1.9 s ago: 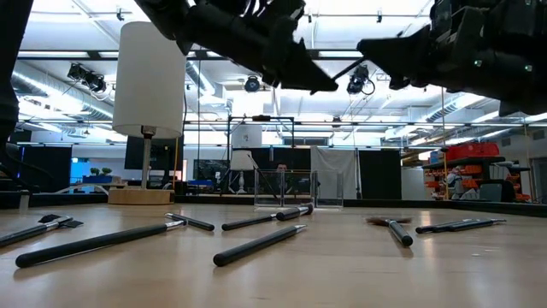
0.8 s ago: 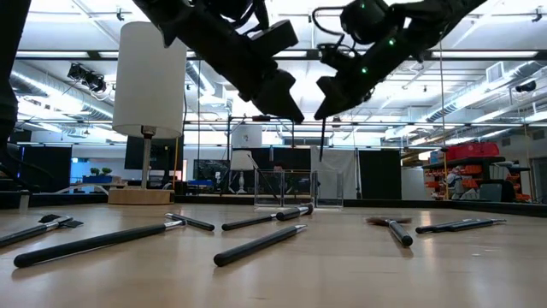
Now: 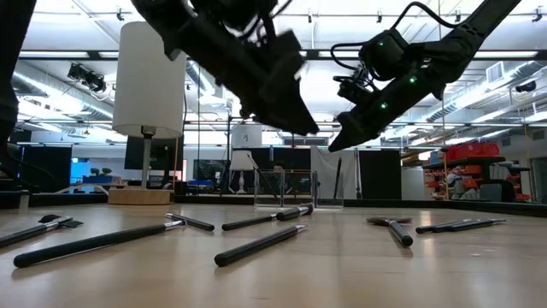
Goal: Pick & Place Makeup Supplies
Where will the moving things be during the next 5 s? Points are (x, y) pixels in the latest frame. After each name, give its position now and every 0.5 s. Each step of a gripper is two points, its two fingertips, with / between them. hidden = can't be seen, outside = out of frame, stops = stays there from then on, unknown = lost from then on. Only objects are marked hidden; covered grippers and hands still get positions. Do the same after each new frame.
thick powder brush: (295, 211) (295, 211) (291, 212) (287, 212) (285, 211) (285, 210) (282, 197) (275, 164) (279, 128) (291, 90) (296, 76)
black brush with silver ferrule: (254, 221) (254, 221) (255, 220) (239, 220) (210, 221) (209, 222) (227, 221) (245, 220) (263, 220) (282, 219) (303, 219)
robot's left gripper: (305, 137)/(315, 135) (293, 180)/(304, 181) (290, 197)/(299, 199) (291, 217)/(301, 219) (293, 224)/(296, 225) (303, 215)/(307, 216) (305, 210)/(308, 211) (282, 173)/(285, 174) (278, 70)/(281, 70) (317, 67)/(320, 67) (316, 71)/(319, 71)
robot's right gripper: (330, 149)/(333, 148) (321, 137)/(324, 135) (314, 127)/(317, 127) (325, 145)/(329, 146) (337, 161)/(339, 163) (343, 154)/(344, 159) (322, 187)/(325, 192) (319, 156)/(320, 165) (345, 112)/(342, 124) (320, 77)/(318, 89) (323, 60)/(319, 72)

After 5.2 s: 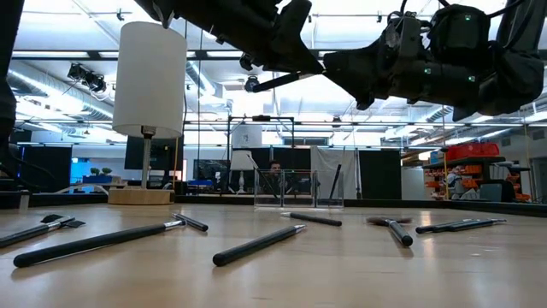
thick powder brush: (296, 76) (297, 76) (299, 107) (309, 128) (339, 142) (340, 162) (339, 172) (338, 178) (338, 178) (338, 178) hidden
black brush with silver ferrule: (311, 219) (332, 218) (350, 218) (354, 219) stops
small-tipped black makeup brush: (190, 222) (190, 222) (190, 222) (190, 222) (190, 222) (190, 222) (190, 222) (192, 222) (210, 221) (236, 217) (243, 217)
robot's left gripper: (316, 71)/(319, 71) (319, 71)/(323, 70) (307, 77)/(316, 76) (297, 79)/(310, 80) (293, 87)/(305, 90) (278, 123)/(288, 123) (204, 168)/(197, 174) (188, 203)/(172, 213) (191, 236)/(182, 238) (232, 229)/(232, 229) (239, 227)/(238, 228)
robot's right gripper: (323, 60)/(320, 70) (322, 64)/(321, 65) (319, 87)/(318, 87) (313, 109)/(314, 109) (338, 124)/(339, 124) (342, 147)/(343, 147) (328, 137)/(333, 138) (312, 117)/(314, 118) (309, 103)/(309, 106) (296, 151)/(295, 151) (278, 221)/(277, 217)

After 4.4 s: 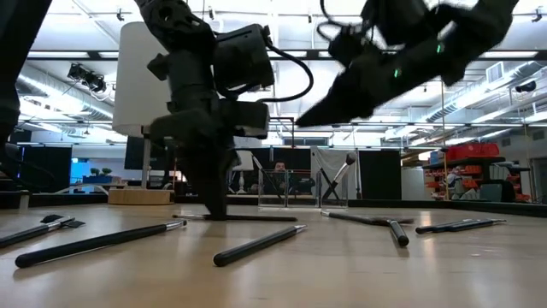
small-tipped black makeup brush: (235, 217) (241, 217) (248, 217) (253, 215) (259, 198) (276, 141) (268, 120) (266, 119) (264, 121) (279, 116) (283, 124)
robot's left gripper: (223, 230)/(223, 231) (239, 228)/(238, 228) (241, 227)/(240, 228) (252, 168)/(252, 169) (238, 167)/(241, 167) (239, 129)/(242, 124) (249, 119)/(252, 114) (257, 99)/(259, 96) (260, 96)/(260, 96) (273, 93)/(273, 93) (296, 102)/(296, 102)
robot's right gripper: (298, 127)/(298, 128) (279, 215)/(277, 212) (279, 240)/(278, 238) (272, 229)/(272, 229) (262, 199)/(262, 199) (275, 135)/(275, 135) (268, 118)/(269, 118) (265, 117)/(265, 117) (267, 115)/(267, 116) (330, 45)/(332, 44) (343, 59)/(345, 59)

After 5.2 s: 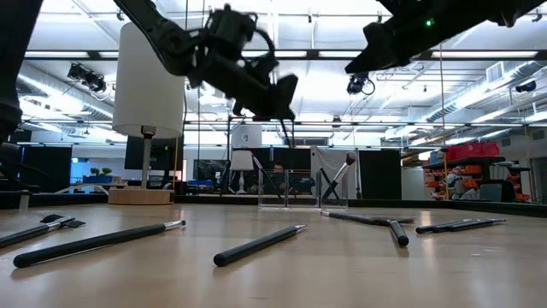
small-tipped black makeup brush: (284, 128) (289, 152) (295, 175) (296, 180) (296, 180) hidden hidden hidden hidden (296, 180) (296, 180)
fine-pointed black makeup brush: (260, 245) (260, 245) (260, 245) (260, 245) (260, 245) (248, 240) (233, 235) (228, 227) (238, 215) (244, 209) (246, 212)
long black eyeshadow brush: (101, 242) (101, 242) (101, 242) (101, 242) (101, 242) (101, 242) (101, 242) (89, 241) (59, 237) (61, 237) (110, 241)
robot's left gripper: (294, 117)/(294, 117) (293, 144)/(295, 144) (294, 116)/(299, 115) (246, 99)/(248, 96) (235, 96)/(237, 95) (236, 95)/(237, 94) (235, 96)/(237, 95) (237, 111)/(239, 109) (245, 186)/(252, 178) (246, 206)/(254, 204) (259, 200)/(267, 197)
robot's right gripper: (347, 70)/(348, 69) (347, 75)/(348, 74) (347, 82)/(349, 82) (322, 108)/(321, 108) (335, 123)/(316, 126) (294, 207)/(272, 205) (303, 243)/(284, 240) (283, 243)/(281, 242) (279, 219)/(278, 219) (277, 202)/(277, 202) (284, 209)/(283, 209)

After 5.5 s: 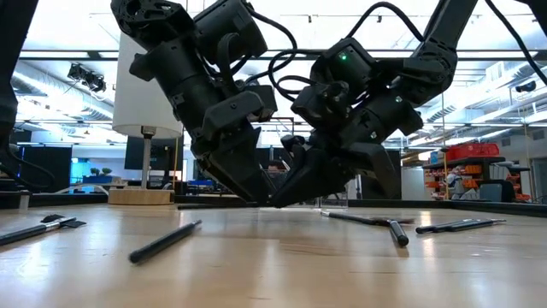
fine-pointed black makeup brush: (238, 205) (235, 201) (231, 200) (248, 169) (278, 119) (308, 68) (309, 66) (310, 63) (307, 71) (303, 82) (292, 112)
long black eyeshadow brush: (165, 241) (215, 243) (264, 246) (310, 246) (356, 246) (402, 246) (397, 246) (392, 246) stops
robot's left gripper: (256, 202)/(264, 199) (258, 201)/(262, 200) (254, 202)/(255, 202) (281, 146)/(282, 146) (316, 46)/(317, 45) (324, 59)/(325, 58) (326, 55)/(327, 55) (327, 52)/(327, 51) (319, 70)/(322, 67) (298, 84)/(305, 85) (275, 116)/(279, 115)
robot's right gripper: (276, 203)/(276, 203) (271, 196)/(270, 196) (268, 184)/(265, 180) (319, 82)/(318, 80) (366, 51)/(364, 55) (327, 40)/(323, 46) (324, 34)/(319, 39) (324, 36)/(323, 36) (316, 61)/(316, 62) (305, 77)/(305, 77) (288, 101)/(288, 102)

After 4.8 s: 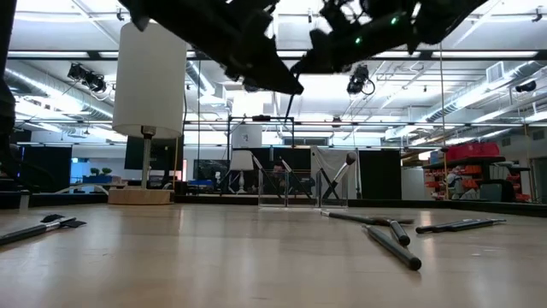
fine-pointed black makeup brush: (295, 87) (288, 150) (283, 169) (281, 175) stops
black fan brush: (36, 231) (36, 231) (36, 231) (36, 231) (32, 229) (31, 230) (48, 228) stops
robot's left gripper: (295, 92)/(301, 91) (219, 155)/(220, 155) (157, 168)/(160, 166) (127, 173)/(134, 169) (45, 217)/(54, 215) (43, 217)/(53, 213) (148, 198)/(156, 198) (39, 142)/(45, 137) outside/(11, 210) outside/(9, 218) (67, 215)/(81, 210)
robot's right gripper: (292, 70)/(292, 70) (283, 132)/(284, 132) (282, 136)/(286, 135) (270, 127)/(275, 126) (260, 111)/(263, 109) stops

